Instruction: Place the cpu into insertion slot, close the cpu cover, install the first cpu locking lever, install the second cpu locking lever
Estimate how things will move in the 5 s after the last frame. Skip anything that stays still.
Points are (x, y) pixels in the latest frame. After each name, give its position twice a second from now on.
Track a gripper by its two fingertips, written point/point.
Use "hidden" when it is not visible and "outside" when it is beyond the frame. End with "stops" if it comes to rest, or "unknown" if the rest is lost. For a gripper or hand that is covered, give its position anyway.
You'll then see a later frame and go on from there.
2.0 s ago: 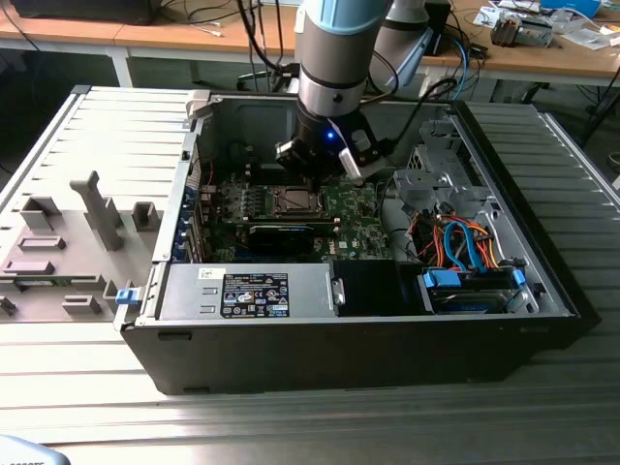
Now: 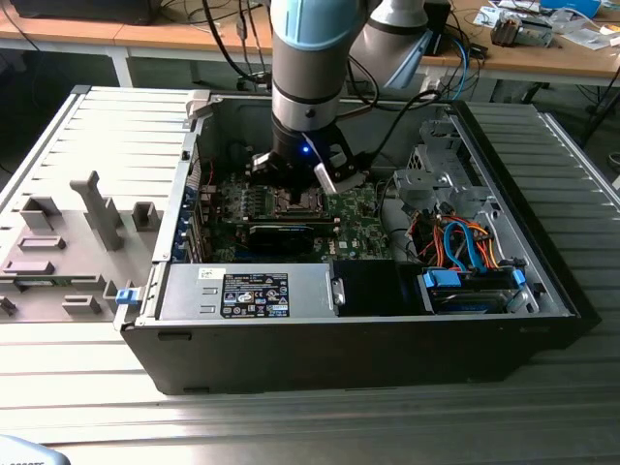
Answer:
gripper: (297, 201)/(296, 201) (296, 202)/(295, 202) (295, 204)/(295, 204) (295, 204)/(295, 204) (294, 206)/(294, 206) (293, 207)/(293, 207) (291, 210)/(291, 210) (283, 213)/(282, 213) (272, 215)/(272, 215) stops

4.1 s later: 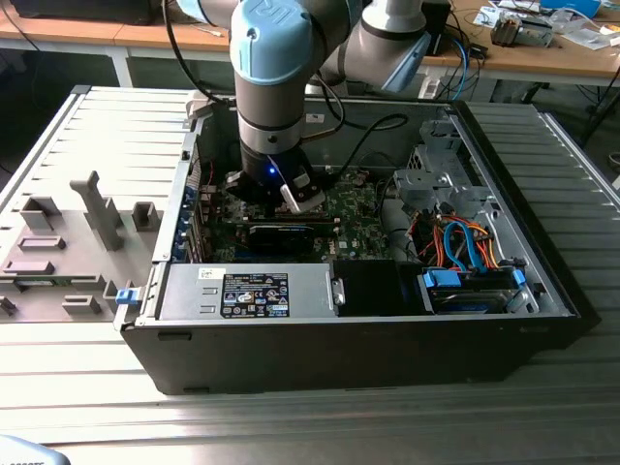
gripper: (272, 215)/(272, 215) (271, 214)/(271, 214) (271, 214)/(270, 214) (271, 214)/(270, 214) (271, 214)/(270, 215) (271, 213)/(270, 213) (276, 213)/(276, 213) (287, 211)/(286, 211) (288, 210)/(288, 210) (289, 206)/(289, 206) (291, 203)/(291, 203)

